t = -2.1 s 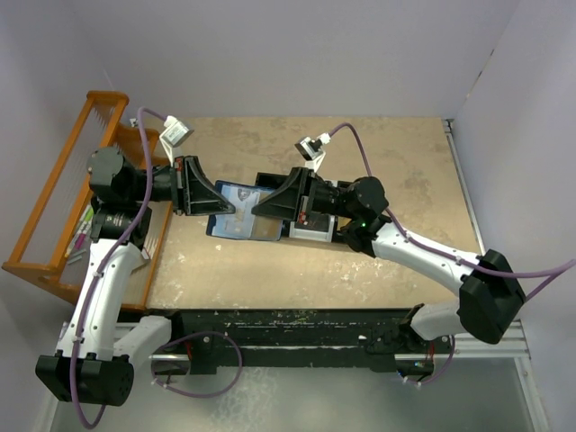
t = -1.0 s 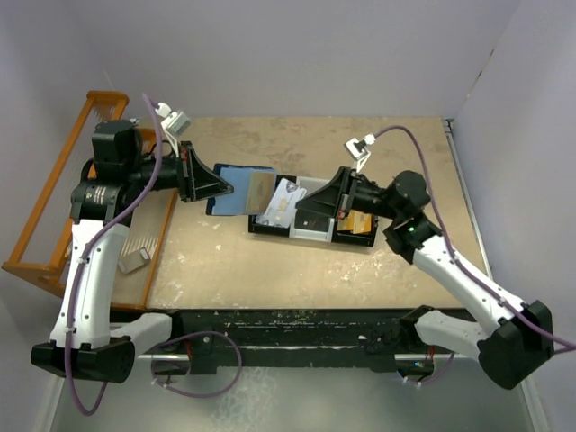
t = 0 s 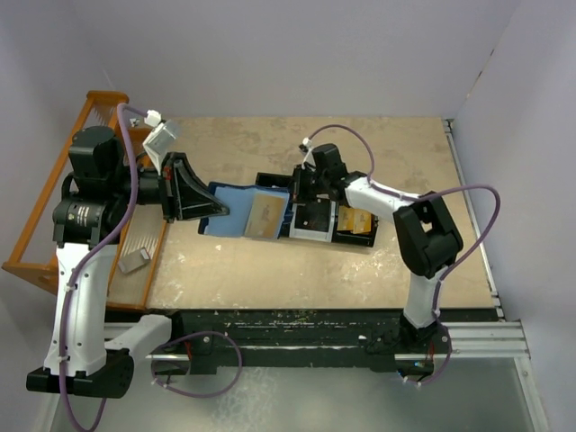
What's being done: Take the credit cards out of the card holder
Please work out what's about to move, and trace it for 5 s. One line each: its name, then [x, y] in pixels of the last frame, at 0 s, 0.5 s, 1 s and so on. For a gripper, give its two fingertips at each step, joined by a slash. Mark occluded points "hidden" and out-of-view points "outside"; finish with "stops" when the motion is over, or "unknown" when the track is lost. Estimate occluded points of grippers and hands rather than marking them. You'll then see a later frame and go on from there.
robot's right gripper: [281, 200]/[282, 200] [280, 191]/[288, 192] [293, 198]/[297, 182] [300, 213]/[293, 202] [287, 213]/[285, 208] [288, 216]/[285, 200] [290, 216]/[282, 205] [292, 217]/[282, 205] [286, 213]/[281, 204] [287, 211]/[284, 207] [278, 204]/[276, 197]

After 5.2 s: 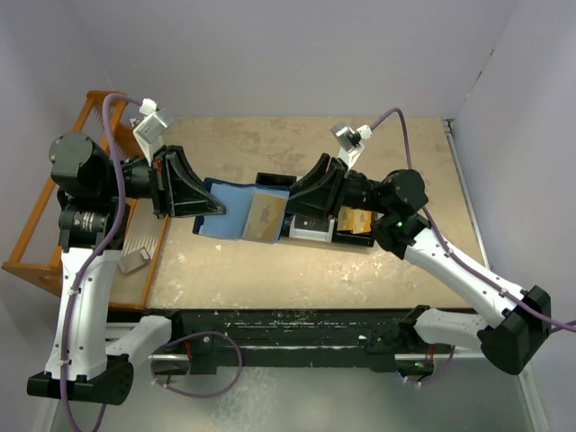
blue card holder: [241, 211] [247, 211] [239, 204] [233, 204] [238, 208] [249, 217] [255, 216] [256, 218] [253, 220] [249, 220] [250, 212]
silver credit card: hidden hidden hidden [227, 207] [229, 207] [234, 213] [236, 213] [235, 216] [232, 218] [229, 219] [232, 212]
robot's left gripper: [227, 202]/[226, 203] [229, 199]/[229, 200] [228, 189]/[230, 207] [223, 192]/[231, 214] [224, 204]/[228, 221] [230, 207]/[231, 215] [233, 214]/[230, 220] [232, 215]/[231, 216] [234, 210]/[229, 218] [233, 213]/[232, 215] [235, 207]/[235, 208]
robot's right gripper: [278, 205]/[275, 198] [256, 217]/[255, 213] [258, 189]/[259, 188] [242, 201]/[243, 200] [255, 207]/[256, 206] [260, 217]/[261, 216] [262, 213]/[263, 212] [264, 223]/[264, 222] [262, 225]/[262, 224] [259, 219]/[259, 219] [288, 184]/[299, 177]

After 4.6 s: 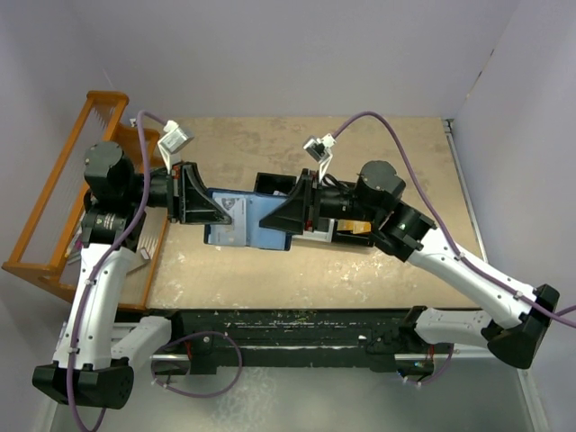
blue card holder: [248, 220] [250, 212] [241, 208] [246, 209] [244, 209] [245, 209] [245, 210] [242, 211] [236, 217] stops
robot's right gripper: [260, 220]/[262, 215] [297, 177]/[307, 169] [258, 203]/[263, 200] [255, 205]/[258, 202] [250, 207]/[253, 205] [246, 207]/[248, 205] [242, 205]/[244, 203] [240, 208]/[240, 208] [241, 216]/[241, 216] [248, 217]/[249, 217] [243, 212]/[243, 211]

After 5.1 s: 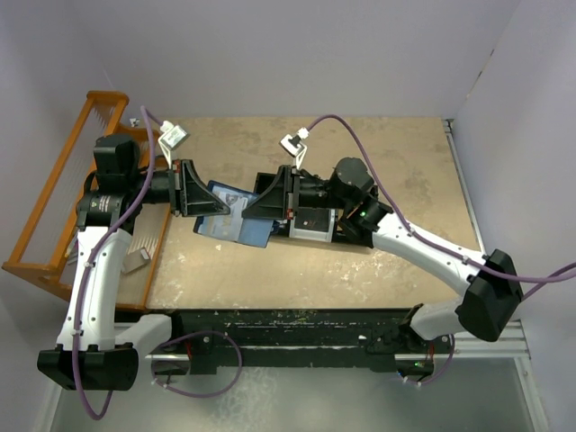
blue card holder: [235, 214] [236, 215] [235, 214] [234, 213] [233, 216] [233, 217] [233, 219] [234, 221] [230, 225] [241, 222] [252, 218]
silver credit card: [228, 215] [229, 215] [272, 206] [291, 197] [282, 201] [277, 205] [276, 207] [276, 207] hidden hidden [276, 207]
gold credit card: hidden hidden [220, 215] [220, 214] [220, 216] [219, 217] [219, 218] [218, 219] [215, 220] [223, 218] [233, 214]
robot's left gripper: [231, 205]/[231, 206] [231, 204]/[230, 205] [230, 205]/[230, 205] [227, 202]/[227, 204] [226, 207]/[226, 208] [225, 207]/[226, 209] [224, 209]/[225, 211] [226, 209]/[226, 211] [226, 207]/[226, 210] [226, 209]/[225, 215] [227, 212]/[225, 217]
robot's right gripper: [242, 212]/[243, 211] [242, 214]/[242, 213] [282, 206]/[282, 206] [305, 195]/[305, 195] [278, 193]/[278, 193] [275, 194]/[280, 194] [280, 172]/[295, 171] [247, 203]/[254, 192] [236, 220]/[238, 215] [246, 216]/[247, 215] [259, 208]/[259, 207]

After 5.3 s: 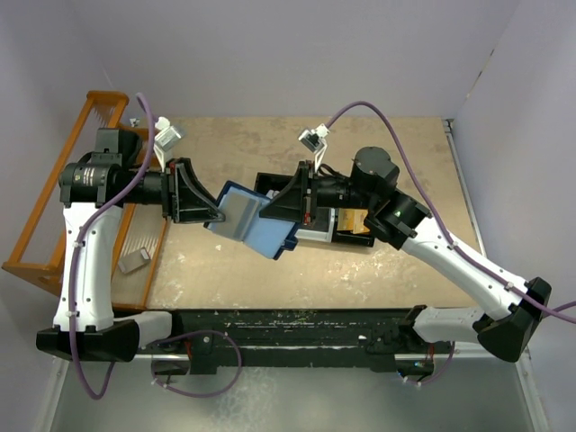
blue card holder: [253, 220] [254, 220] [249, 220] [246, 217] [245, 215] [247, 216] [249, 216] [247, 209] [245, 205] [245, 207] [245, 210]
gold credit card: [234, 216] [236, 217] [232, 217] [232, 214] [233, 213] [233, 213] [234, 212] [233, 207] [233, 203] [234, 206] [235, 210]
robot's left gripper: [227, 210]/[226, 214] [226, 211]/[226, 213] [225, 211]/[225, 213] [226, 211]/[226, 212] [226, 211]/[226, 212] [227, 209]/[227, 210] [226, 208]/[226, 209] [227, 202]/[227, 203] [227, 200]/[227, 201] [228, 202]/[228, 203] [228, 204]/[227, 205]
robot's right gripper: [260, 211]/[260, 210] [262, 212]/[262, 211] [256, 211]/[256, 211] [257, 225]/[258, 211] [239, 207]/[249, 196] [248, 213]/[253, 204] [289, 209]/[294, 187] [303, 192]/[308, 173] [247, 225]/[253, 218] [245, 218]/[246, 214] [243, 213]/[243, 213]

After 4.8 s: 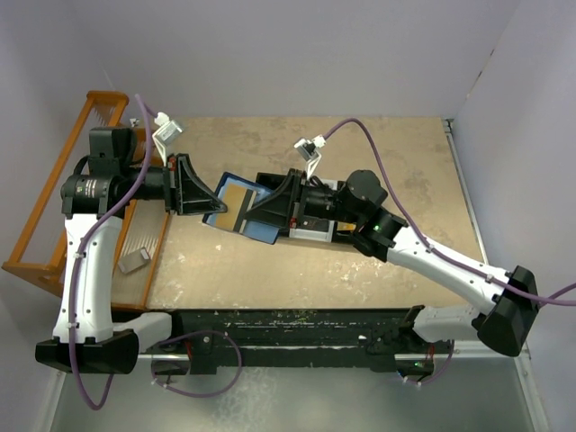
blue card holder: [245, 208] [245, 211] [245, 211] [241, 207] [242, 207] [242, 209] [243, 211] [242, 216] [241, 226] [251, 236] [256, 234]
gold credit card: [234, 208] [238, 211] [248, 212] [254, 215] [247, 213] [244, 212] [240, 212] [237, 215] [234, 223] [239, 232] [241, 229]
robot's left gripper: [228, 204]/[227, 205] [227, 205]/[227, 207] [227, 205]/[227, 205] [227, 203]/[227, 204] [227, 204]/[227, 205] [227, 205]/[227, 206] [227, 205]/[227, 206] [226, 205]/[226, 206] [227, 206]/[225, 211] [219, 200]/[225, 215] [219, 211]/[225, 229]
robot's right gripper: [245, 213]/[246, 211] [248, 217]/[248, 217] [257, 220]/[257, 220] [256, 222]/[254, 217] [249, 209]/[248, 203] [246, 198]/[251, 189] [243, 196]/[254, 180] [240, 206]/[246, 191] [248, 207]/[248, 207] [256, 215]/[256, 215] [256, 214]/[256, 214]

